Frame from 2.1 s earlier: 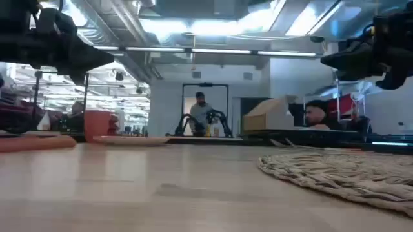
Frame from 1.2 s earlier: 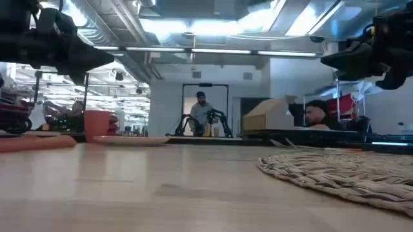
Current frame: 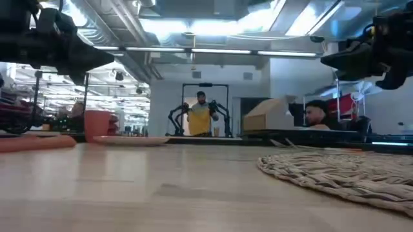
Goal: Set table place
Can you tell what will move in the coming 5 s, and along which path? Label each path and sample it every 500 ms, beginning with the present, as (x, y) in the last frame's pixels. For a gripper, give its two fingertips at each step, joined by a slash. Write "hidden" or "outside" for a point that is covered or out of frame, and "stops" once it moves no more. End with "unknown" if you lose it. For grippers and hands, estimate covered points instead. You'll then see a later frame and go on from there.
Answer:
left gripper: (114, 59)/(113, 57) (114, 59)/(113, 57) (114, 58)/(113, 56) (115, 54)/(113, 52) (114, 29)/(113, 27) (126, 7)/(125, 5) (130, 24)/(130, 23) (106, 59)/(108, 58) (71, 97)/(74, 97) (41, 121)/(45, 121) (25, 130)/(27, 129)
right gripper: (321, 61)/(322, 59) (321, 61)/(322, 59) (321, 61)/(322, 59) (321, 61)/(322, 59) (321, 61)/(322, 59) (321, 61)/(322, 59) (321, 59)/(322, 57) (322, 52)/(323, 50) (324, 39)/(325, 37) (320, 36)/(321, 34) (318, 36)/(319, 34)

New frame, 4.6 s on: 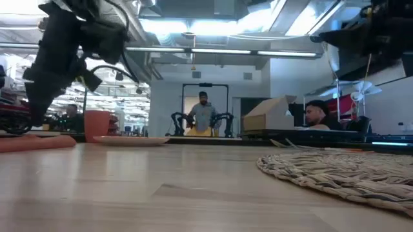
orange cloth napkin: (34, 143) (34, 143) (34, 143) (45, 146) (73, 153) (79, 154) (79, 154) (102, 155) (120, 155) (116, 158) (110, 162)
left gripper: (35, 126)/(39, 126) (22, 131)/(24, 130) (8, 136)/(9, 135) (35, 141)/(35, 140) (121, 147)/(124, 146) (106, 146)/(110, 146) (66, 144)/(70, 143) (115, 143)/(120, 143) (145, 141)/(150, 141) (97, 141)/(105, 140) (73, 126)/(85, 124)

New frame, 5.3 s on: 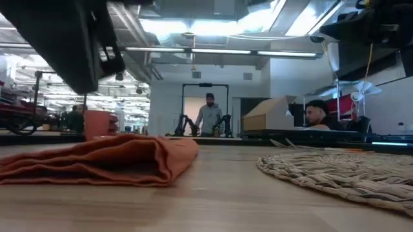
orange cloth napkin: (110, 162) (110, 163) (106, 164) (106, 164) (106, 164) (106, 164) (106, 164) (104, 158) (119, 108) (141, 76) (162, 87)
left gripper: (81, 93)/(92, 90) (52, 154)/(66, 150) (15, 182)/(41, 177) (15, 160)/(47, 160) (21, 164)/(51, 160) (19, 180)/(48, 169) (31, 185)/(50, 169) (44, 169)/(53, 157) (73, 71)/(82, 62) (108, 1)/(115, 0) (151, 4)/(155, 1)

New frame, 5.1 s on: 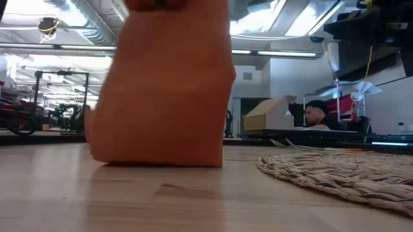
orange cloth napkin: (166, 89) (178, 102) (172, 113) (167, 124) (166, 133) (165, 135) (164, 137) (163, 142) (163, 148) (163, 148) (156, 148)
left gripper: (159, 5)/(163, 1) (182, 37)/(185, 33) (174, 59)/(176, 56) (167, 82)/(168, 79) (165, 102)/(166, 99) (162, 108)/(163, 105) (158, 113)/(159, 111) (157, 116)/(159, 113) (173, 121)/(175, 119) (170, 131)/(172, 130) (147, 141)/(151, 140)

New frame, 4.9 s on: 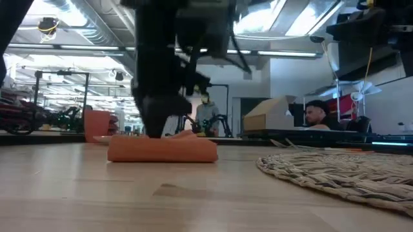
orange cloth napkin: (163, 148) (132, 148) (103, 148) (103, 148) (79, 149) (74, 150) (71, 149) (67, 149) stops
left gripper: (153, 139)/(157, 139) (122, 146)/(127, 144) (105, 131)/(108, 129) (110, 131)/(114, 130) (53, 146)/(60, 144) (92, 127)/(96, 125) (104, 118)/(107, 116) (104, 112)/(107, 110) (110, 103)/(112, 101) (139, 81)/(142, 79) (182, 79)/(184, 76)
right gripper: (326, 30)/(327, 28) (327, 31)/(328, 29) (327, 31)/(328, 29) (327, 31)/(328, 29) (327, 31)/(328, 29) (327, 31)/(328, 29) (324, 40)/(325, 38) (321, 51)/(322, 48) (317, 64)/(319, 55) (311, 84)/(315, 49) (309, 95)/(313, 63)

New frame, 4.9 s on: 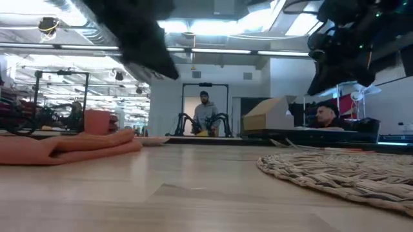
fork with orange handle: (321, 148) (321, 148) (321, 148) (321, 148) (321, 148) (319, 146) (311, 139) (274, 130) (240, 133) (218, 143) (205, 150)
left gripper: (176, 79)/(178, 77) (207, 77)/(208, 75) (209, 74)/(210, 72) (202, 87)/(203, 85) (200, 93)/(201, 91) (200, 93)/(202, 91) (200, 92)/(202, 90) (199, 92)/(201, 90) (201, 90)/(202, 88) (203, 86)/(205, 84) (203, 84)/(205, 82)
right gripper: (309, 94)/(312, 61) (310, 98)/(316, 73) (312, 126)/(310, 106) (321, 141)/(316, 126) (323, 150)/(320, 141) (316, 148)/(315, 144) (298, 137)/(297, 134) (256, 123)/(255, 121) (221, 124)/(221, 121) (199, 132)/(200, 129) (193, 139)/(189, 133)

